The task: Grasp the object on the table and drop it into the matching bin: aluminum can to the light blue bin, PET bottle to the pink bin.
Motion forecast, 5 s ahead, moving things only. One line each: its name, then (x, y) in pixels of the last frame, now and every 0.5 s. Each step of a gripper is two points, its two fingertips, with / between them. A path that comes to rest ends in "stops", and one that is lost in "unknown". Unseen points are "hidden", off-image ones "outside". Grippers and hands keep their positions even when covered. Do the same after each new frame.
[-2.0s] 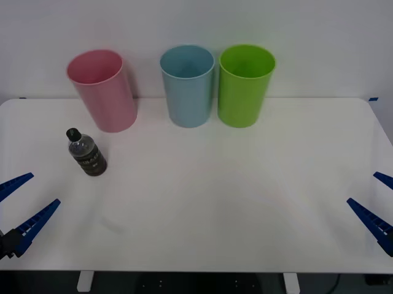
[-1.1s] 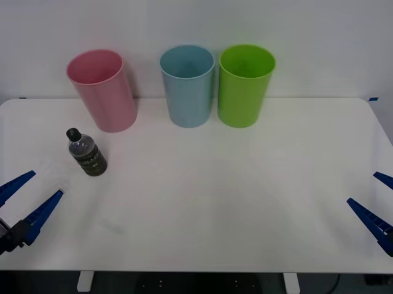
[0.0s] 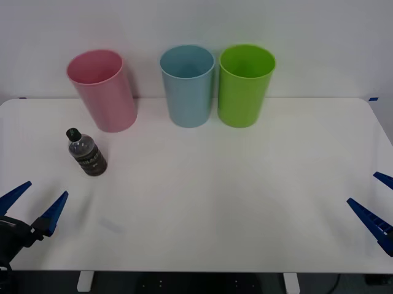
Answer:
PET bottle with black cap and dark label: (87, 154) (87, 154) (87, 154) (87, 154) (87, 154) (87, 154) (87, 154) (86, 153) (85, 153) (71, 136) (60, 103)
robot's left gripper: (63, 192)/(29, 184) (83, 191)/(48, 184) (92, 186)/(59, 180) (99, 174)/(67, 169) (101, 163)/(70, 159) (105, 154)/(75, 150) (106, 151)/(76, 148) (96, 151)/(86, 149) (94, 150)/(87, 149) (80, 133)/(73, 132) (60, 107)/(53, 107)

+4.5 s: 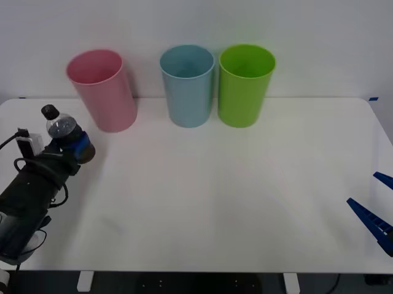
PET bottle with black cap and dark label: (70, 135) (59, 101) (48, 67) (52, 41) (72, 31) (84, 37) (94, 57) (102, 74) (105, 82) (108, 91) (109, 94)
robot's left gripper: (79, 131)/(72, 131) (58, 104)/(51, 105) (47, 59)/(39, 60) (64, 36)/(56, 36) (83, 29)/(75, 28) (91, 26)/(84, 26) (95, 26)/(81, 25) (105, 26)/(72, 25) (97, 34)/(66, 36) (80, 53)/(51, 55) (58, 82)/(29, 81)

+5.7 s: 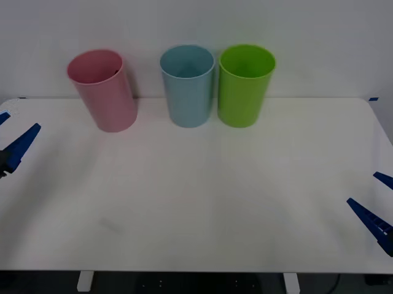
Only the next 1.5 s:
robot's left gripper: (34, 127)/(5, 117) (23, 165)/outside (23, 187)/outside (30, 203)/outside

